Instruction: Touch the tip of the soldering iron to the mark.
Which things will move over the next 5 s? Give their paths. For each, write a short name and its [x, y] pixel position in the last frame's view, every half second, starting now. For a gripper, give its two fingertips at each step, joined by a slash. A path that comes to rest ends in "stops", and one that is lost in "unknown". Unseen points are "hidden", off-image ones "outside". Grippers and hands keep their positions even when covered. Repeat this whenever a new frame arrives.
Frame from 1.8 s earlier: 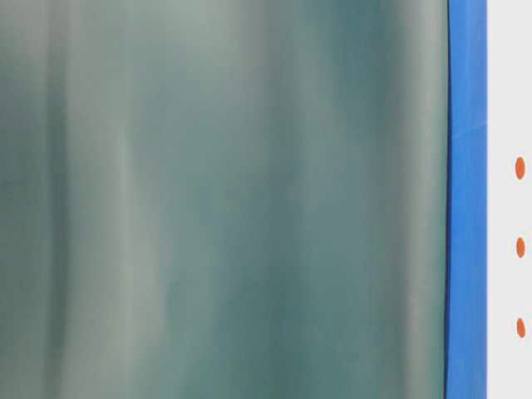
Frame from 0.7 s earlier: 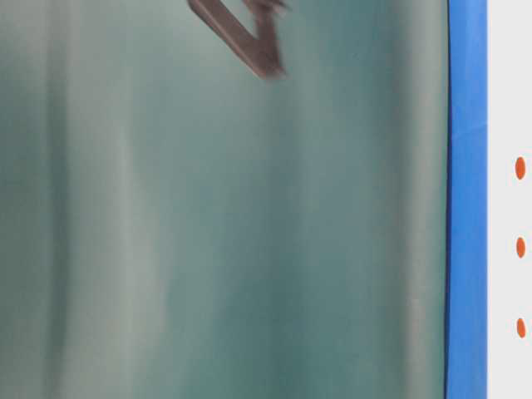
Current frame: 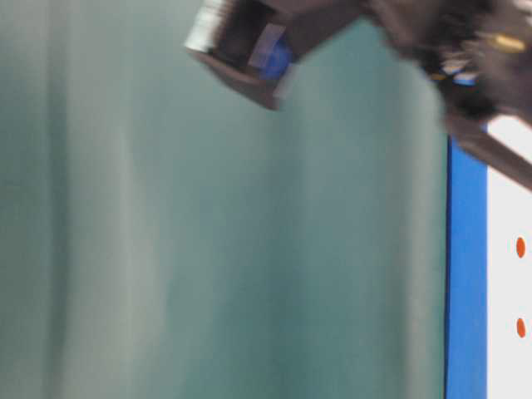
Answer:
red-handled soldering iron: hidden hidden hidden hidden [419, 223] [389, 208] [386, 213] [372, 198] [380, 204] [411, 164] [410, 165]
black robot gripper: outside outside outside outside [454, 178]/[439, 186] [422, 163]/[409, 173] [416, 175]/[404, 183] [388, 175]/[381, 180] [393, 181]/[386, 186] [422, 138]/[414, 146] [421, 138]/[414, 146]

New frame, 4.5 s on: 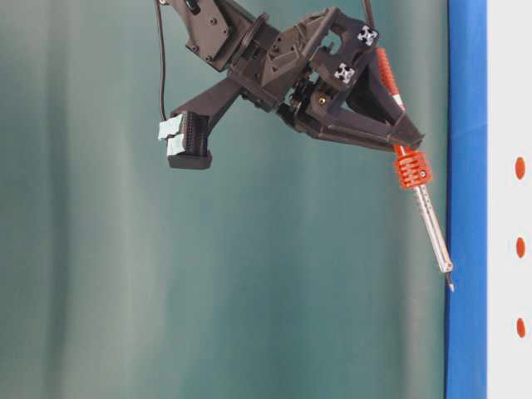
red-handled soldering iron: [411, 164] [410, 165] [409, 165] [407, 166] [437, 179] [467, 192] [480, 198] [480, 197] [482, 195] [449, 198] [362, 197]
black robot gripper: [422, 137]/[415, 145] [421, 138]/[414, 146] [420, 139]/[413, 147] [419, 140]/[411, 148] [449, 152]/[442, 160] [480, 164]/[472, 173] [493, 170]/[485, 178] [495, 168]/[487, 176] [496, 165]/[489, 175] [463, 171]/[454, 179] [379, 170]/[370, 179]

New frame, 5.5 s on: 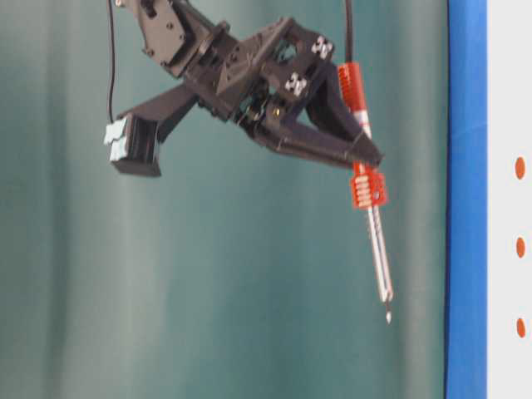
red-handled soldering iron: [367, 184] [367, 137] [367, 109] [369, 109] [402, 109] [468, 115] [487, 117] [487, 117] [474, 118] [388, 124] [333, 125]
black robot gripper: [382, 156]/[374, 164] [383, 108]/[375, 116] [383, 80]/[375, 88] [385, 80]/[376, 88] [414, 79]/[406, 88] [482, 84]/[473, 95] [502, 86]/[494, 96] [502, 86]/[494, 96] [489, 87]/[481, 97] [404, 94]/[395, 103] [349, 97]/[340, 105]

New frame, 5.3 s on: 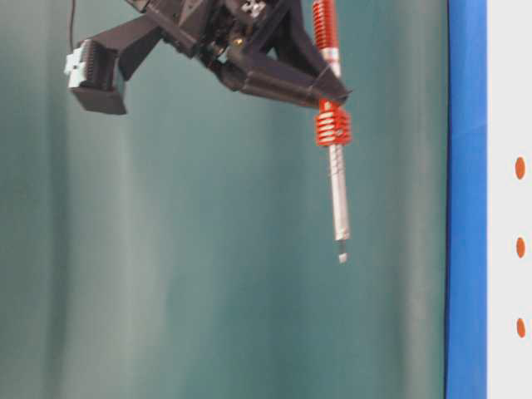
red-handled soldering iron: [332, 122] [348, 56] [349, 43] [380, 39] [443, 38] [459, 38] [476, 37] [485, 37] [485, 37] [443, 39] [358, 45]
black robot gripper: [349, 93]/[340, 101] [364, 24]/[355, 34] [366, 11]/[357, 21] [395, 7]/[386, 17] [455, 5]/[447, 16] [473, 4]/[465, 15] [491, 3]/[482, 14] [500, 3]/[491, 14] [500, 3]/[491, 14] [460, 6]/[450, 17] [376, 14]/[366, 24]

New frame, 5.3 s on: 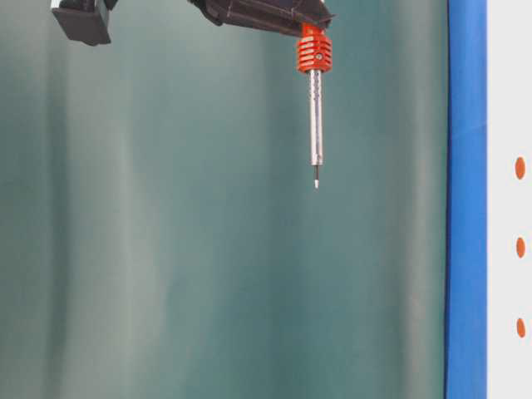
red-handled soldering iron: [314, 47] [333, 29] [353, 11] [383, 40] [413, 173] [416, 279] hidden hidden hidden hidden hidden
black robot gripper: [332, 17]/[322, 27] outside outside outside [445, 117]/[427, 135] [454, 224]/[436, 241] outside outside outside outside [530, 190]/[485, 216]

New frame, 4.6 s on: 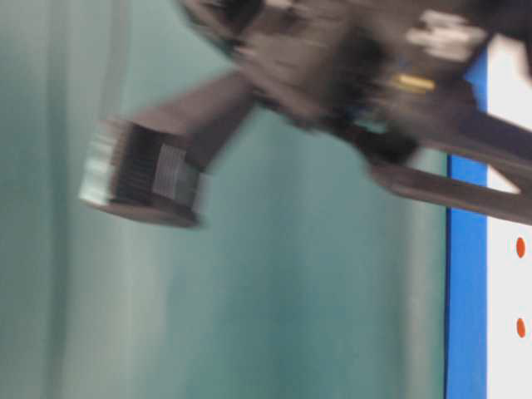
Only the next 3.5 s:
black robot gripper: outside [530, 190]/[485, 216] [435, 201]/[428, 208] [325, 89]/[306, 102] outside outside outside outside

